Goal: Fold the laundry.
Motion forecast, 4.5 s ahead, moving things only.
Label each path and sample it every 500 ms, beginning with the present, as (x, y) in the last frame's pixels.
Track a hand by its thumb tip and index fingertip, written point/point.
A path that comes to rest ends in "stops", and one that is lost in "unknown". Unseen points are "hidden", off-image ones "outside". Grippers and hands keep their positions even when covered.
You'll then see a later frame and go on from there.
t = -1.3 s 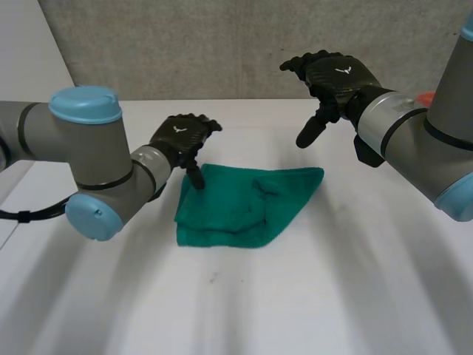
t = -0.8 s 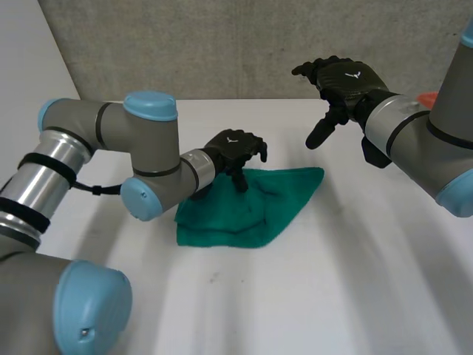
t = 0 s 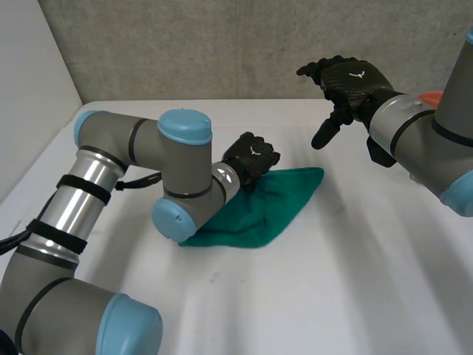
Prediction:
green towel: (241, 204) (241, 204) (241, 204) (241, 204) (241, 204) (235, 200) (223, 196) (211, 204) stops
left black-gloved robot hand: (250, 191)/(268, 172) (220, 178)/(238, 145) (189, 166)/(209, 119) (157, 154)/(175, 99) (134, 151)/(150, 93) (126, 155)/(143, 98) (124, 156)/(141, 100) (144, 169)/(162, 115) (181, 202)/(202, 155) (175, 210)/(200, 159)
right black-gloved robot hand: (316, 146)/(298, 73) (293, 164)/(279, 107) (271, 182)/(261, 141) (245, 180)/(236, 159) (240, 173)/(230, 146) (238, 172)/(227, 143) (222, 180)/(205, 151) (213, 204)/(187, 145) (237, 211)/(227, 155) (248, 221)/(236, 167)

